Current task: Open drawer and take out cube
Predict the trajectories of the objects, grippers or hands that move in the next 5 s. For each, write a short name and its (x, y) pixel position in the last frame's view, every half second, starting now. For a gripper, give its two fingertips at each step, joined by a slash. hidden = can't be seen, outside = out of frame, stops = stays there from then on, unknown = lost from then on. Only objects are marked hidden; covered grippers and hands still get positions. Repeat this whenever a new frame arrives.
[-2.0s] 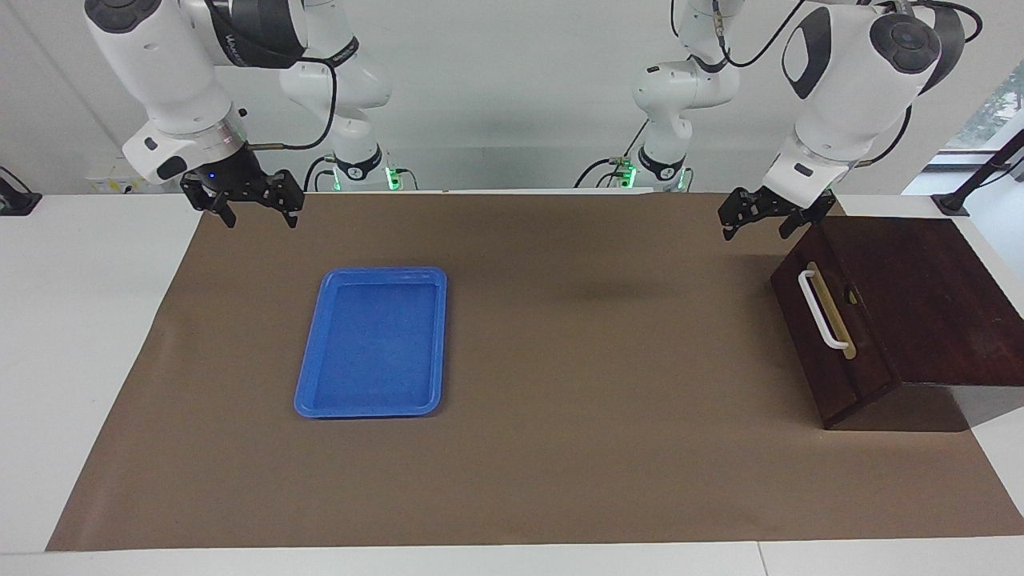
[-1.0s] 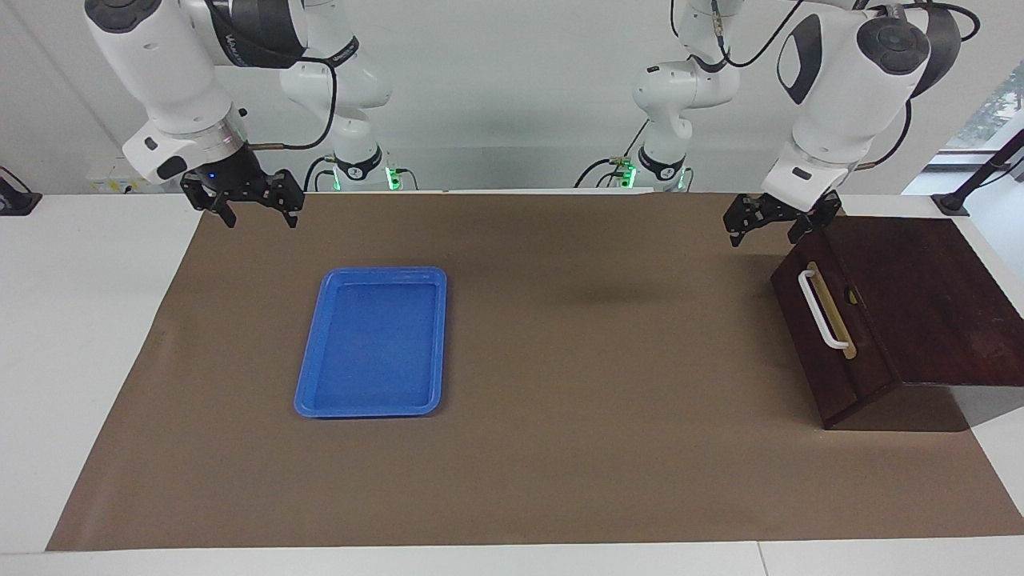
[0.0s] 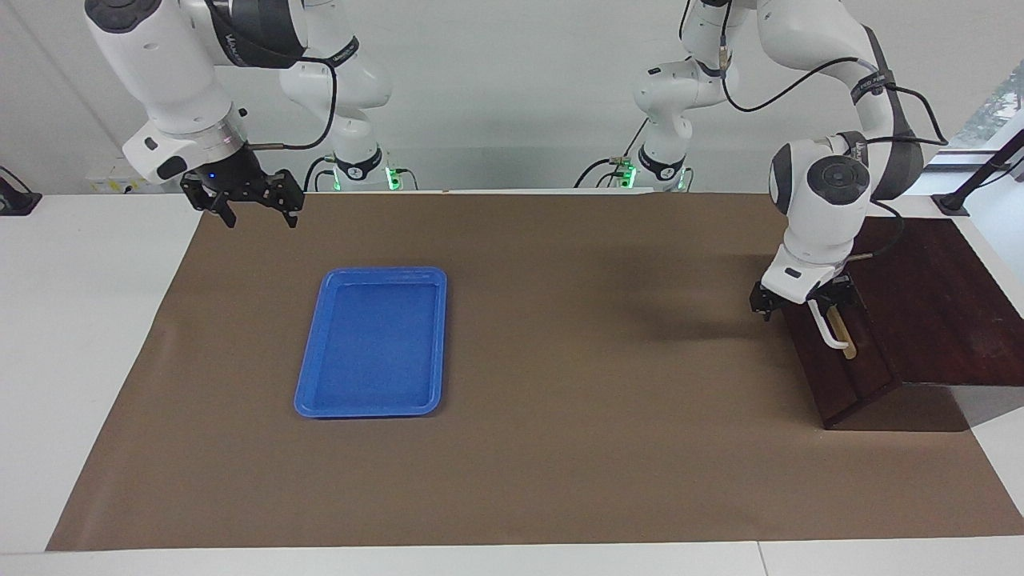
yellow cube: hidden hidden hidden hidden (832, 299) (803, 299) (792, 299) stops
wooden drawer with white handle: (878, 310) (878, 310) (878, 310) (873, 311) (849, 312) (821, 313) (810, 314) stops
robot's left gripper: (770, 319)/(821, 313) (777, 319)/(830, 313) (774, 321)/(827, 315) (771, 323)/(824, 319) (741, 324)/(793, 324) (706, 320)/(757, 323) (696, 299)/(750, 302) (750, 282)/(801, 271) (804, 288)/(818, 251) (822, 293)/(812, 251) (820, 306)/(800, 266)

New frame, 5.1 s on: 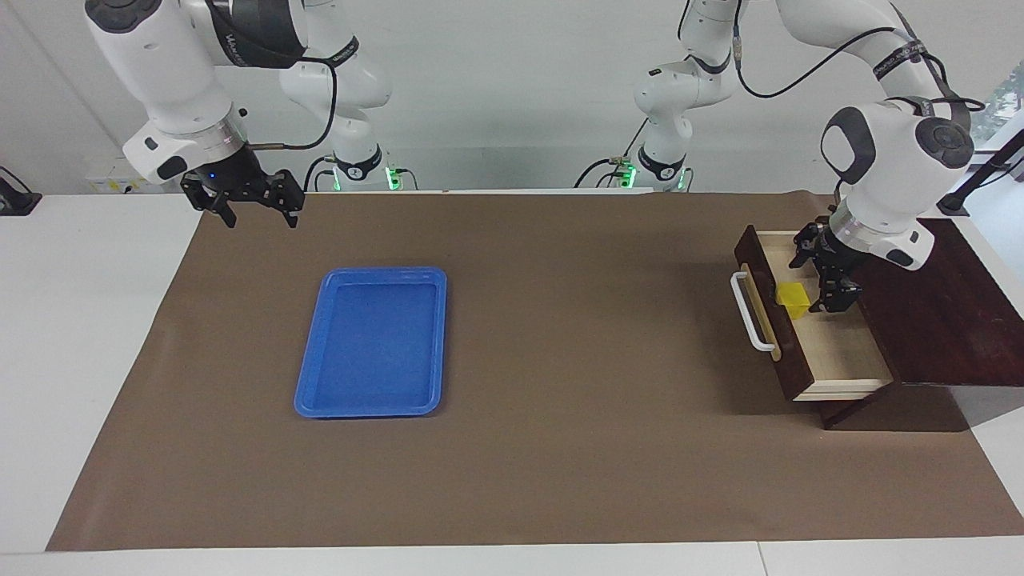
yellow cube: (792, 299) (792, 299) (792, 291) (796, 283) (725, 274) (616, 264) stops
robot's left gripper: (817, 308)/(797, 268) (805, 311)/(786, 271) (799, 305)/(788, 282) (803, 293)/(790, 267) (669, 289)/(661, 263) (627, 277)/(623, 253) stops
robot's right gripper: (234, 223)/(291, 223) (235, 223)/(292, 223) (236, 223)/(293, 223) (237, 223)/(294, 223) (271, 222)/(320, 226) (368, 236)/(397, 260) (467, 261)/(475, 300) (538, 270)/(539, 314) (590, 257)/(595, 300) (596, 251)/(605, 293) (598, 246)/(607, 287)

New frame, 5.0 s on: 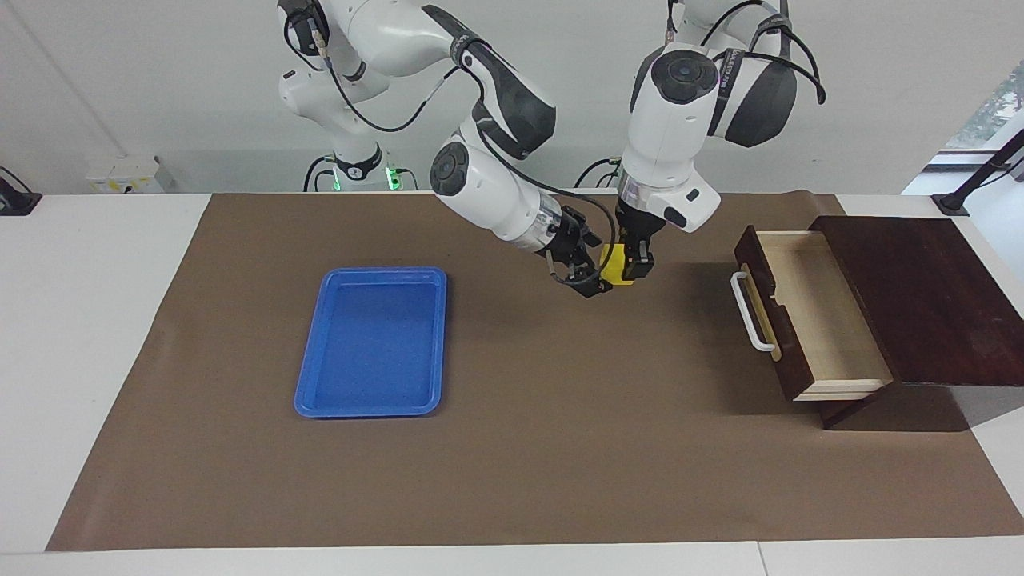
yellow cube: (616, 266) (615, 265) (614, 264) (614, 263) (614, 262) (614, 260) (613, 259) (599, 264) (572, 274) (483, 310) (430, 321)
robot's left gripper: (629, 278)/(624, 253) (627, 277)/(623, 253) (627, 277)/(622, 252) (626, 276)/(622, 252) (626, 275)/(622, 251) (625, 273)/(621, 249) (631, 279)/(623, 241) (670, 292)/(661, 248) (712, 309)/(705, 267) (730, 315)/(723, 275) (768, 324)/(760, 284)
robot's right gripper: (598, 246)/(607, 287) (600, 243)/(610, 285) (603, 236)/(611, 278) (606, 239)/(613, 280) (606, 241)/(613, 279) (608, 253)/(612, 278) (605, 254)/(609, 279) (590, 256)/(593, 282) (572, 264)/(575, 290) (476, 302)/(477, 330) (425, 312)/(428, 337)

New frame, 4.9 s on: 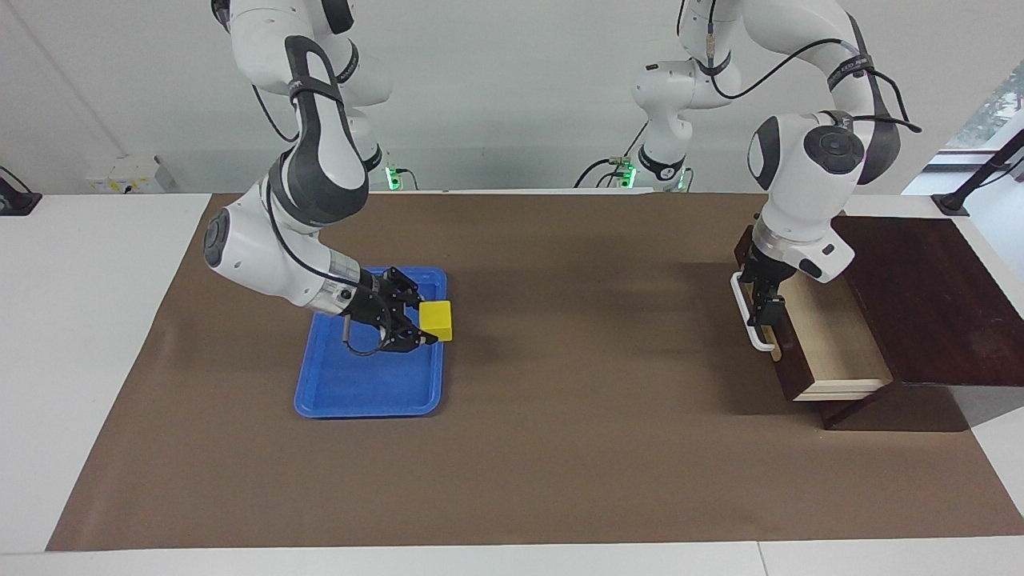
yellow cube: (435, 322) (413, 321) (395, 336) (398, 351) (404, 356) stops
wooden drawer with white handle: (810, 314) (837, 310) (878, 310) stops
robot's left gripper: (761, 324)/(753, 284) (798, 322)/(790, 282) (837, 315)/(829, 275) (844, 310)/(837, 270) (780, 294)/(790, 258) (760, 252)/(805, 235) (756, 234)/(806, 226) (748, 229)/(800, 228) stops
robot's right gripper: (430, 313)/(431, 339) (410, 315)/(412, 339) (393, 333)/(394, 356) (396, 347)/(398, 369) (403, 351)/(404, 374) (408, 351)/(410, 374) (405, 343)/(408, 378) (404, 334)/(409, 372) (351, 299)/(373, 328) (271, 256)/(320, 262) (248, 203)/(303, 200)

